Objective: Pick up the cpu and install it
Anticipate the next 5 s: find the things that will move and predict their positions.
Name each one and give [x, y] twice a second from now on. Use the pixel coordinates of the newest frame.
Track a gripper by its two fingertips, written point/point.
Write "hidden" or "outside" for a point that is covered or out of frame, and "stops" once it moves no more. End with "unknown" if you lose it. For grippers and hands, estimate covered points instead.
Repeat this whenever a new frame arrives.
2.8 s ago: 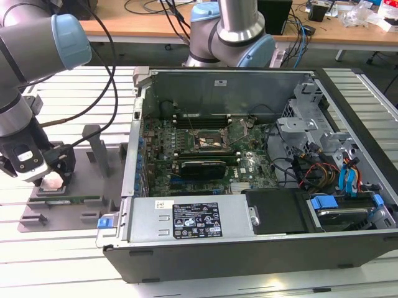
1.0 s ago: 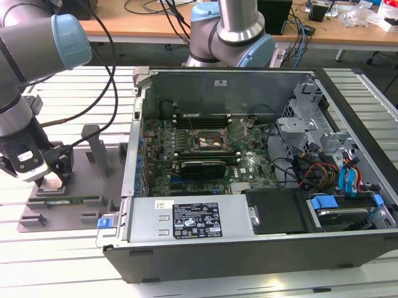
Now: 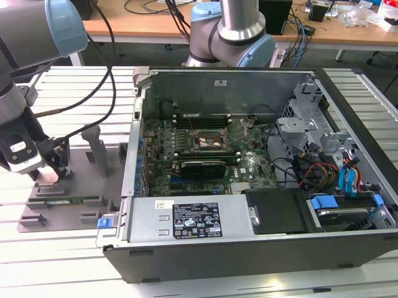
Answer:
square silver CPU chip: [47, 178] [45, 175] [43, 173] [41, 169] [38, 166] [36, 163] [33, 160] [30, 156] [28, 153] [24, 148] [21, 143]
gripper: [68, 181]/[47, 183] [67, 178]/[45, 181] [65, 176]/[43, 179] [63, 173]/[41, 175] [62, 171]/[39, 173] [60, 167]/[36, 170] [58, 165]/[34, 167] [56, 162]/[32, 164] [54, 159]/[30, 161] [51, 154]/[26, 156] [49, 150]/[23, 153]

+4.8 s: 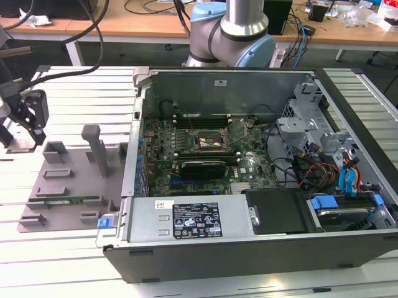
square silver CPU chip: [22, 145] [19, 141] [16, 136] [12, 131] [9, 126] [8, 117] [7, 106] [6, 96] [6, 89] [7, 87] [14, 86]
gripper: [50, 152]/[24, 154] [48, 148]/[22, 151] [45, 144]/[19, 147] [43, 142]/[17, 144] [41, 138]/[14, 140] [38, 133]/[11, 136] [35, 127]/[7, 129] [36, 112]/[9, 114] [36, 101]/[9, 103] [36, 101]/[9, 102] [41, 100]/[13, 102]

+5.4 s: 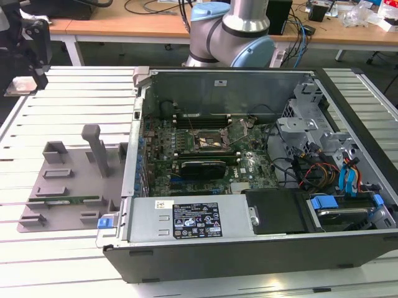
square silver CPU chip: [21, 86] [30, 86] [39, 86] [48, 86] [56, 86] [67, 86] [79, 86] [91, 86] [98, 86] [106, 86] [114, 86]
gripper: [47, 100]/[20, 102] [57, 100]/[29, 102] [65, 100]/[38, 102] [72, 100]/[45, 102] [81, 100]/[54, 101] [87, 99]/[60, 101] [95, 99]/[69, 101] [111, 99]/[85, 101] [116, 99]/[90, 101] [127, 99]/[101, 100] [134, 99]/[108, 100]

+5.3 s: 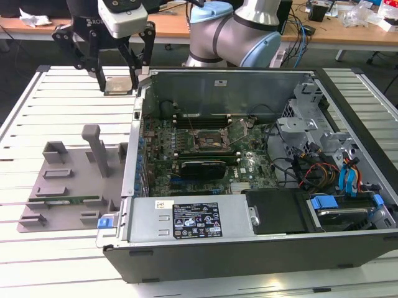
square silver CPU chip: [118, 86] [126, 86] [133, 86] [142, 86] [147, 86] [152, 86] [156, 86] [161, 86] [163, 89] [166, 93] [170, 96]
gripper: [137, 98]/[111, 100] [143, 98]/[118, 100] [150, 98]/[125, 100] [157, 98]/[132, 100] [162, 98]/[137, 100] [166, 98]/[141, 100] [170, 98]/[145, 100] [175, 98]/[150, 100] [178, 100]/[153, 101] [179, 103]/[155, 105] [182, 106]/[158, 108]

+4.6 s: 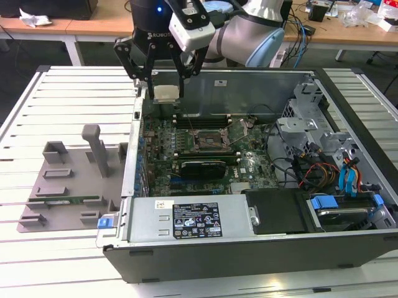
square silver CPU chip: [167, 94] [170, 97] [174, 99] [177, 100] [184, 101] [191, 102] [195, 103] [201, 105] [205, 106] [207, 108] [209, 109]
gripper: [180, 104]/[156, 106] [183, 106]/[159, 108] [184, 110]/[161, 112] [189, 109]/[167, 111] [196, 109]/[174, 110] [201, 109]/[179, 111] [205, 110]/[183, 112] [210, 112]/[188, 114] [213, 113]/[192, 115] [217, 115]/[196, 116] [219, 116]/[199, 118]

